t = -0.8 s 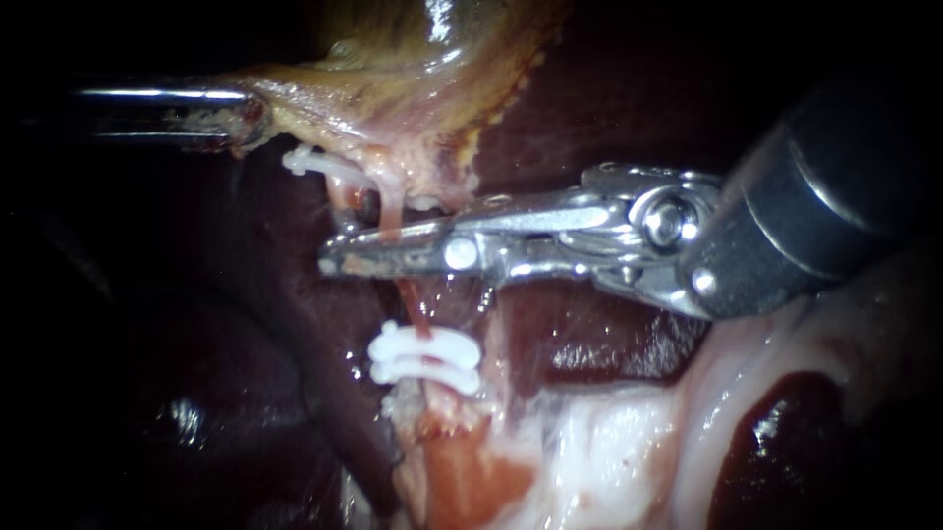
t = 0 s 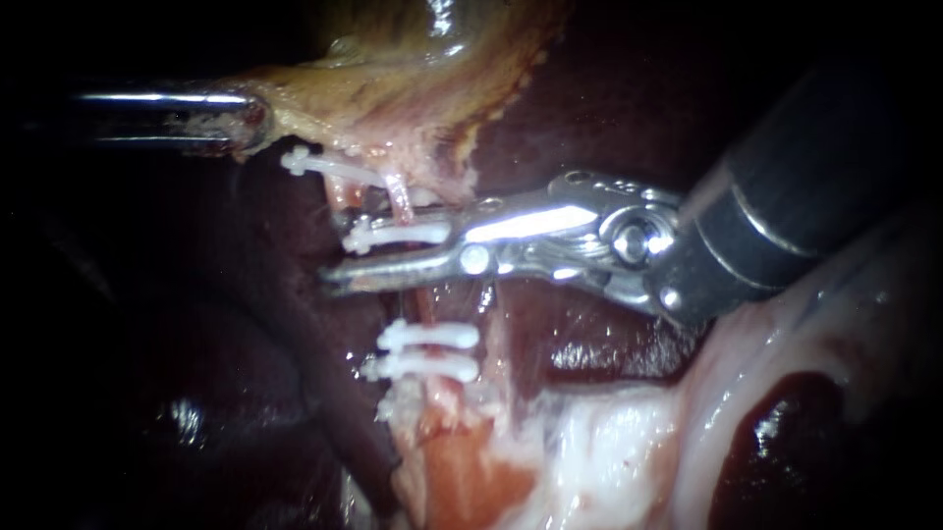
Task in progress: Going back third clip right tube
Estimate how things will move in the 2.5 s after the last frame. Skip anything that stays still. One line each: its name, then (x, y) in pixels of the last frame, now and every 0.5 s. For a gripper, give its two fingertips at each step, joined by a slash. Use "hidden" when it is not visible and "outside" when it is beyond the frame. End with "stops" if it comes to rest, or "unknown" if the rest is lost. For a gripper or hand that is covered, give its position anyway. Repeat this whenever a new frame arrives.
white surgical clip: (396, 236) (404, 233) (404, 234) (405, 236) (433, 241) (455, 246)
yellow-green gallbladder: (414, 85) (414, 82) (414, 82) (415, 84) (436, 86) (452, 88)
left gripper: (270, 109)/(265, 141) (271, 110)/(267, 143) (270, 113)/(265, 146) (273, 116)/(268, 147) (326, 150)/(321, 179) (368, 177)/(362, 205)
right gripper: (348, 225)/(323, 280) (367, 199)/(343, 281) (469, 224)/(464, 319) (539, 246)/(544, 350) (553, 243)/(558, 345) (564, 240)/(570, 342)

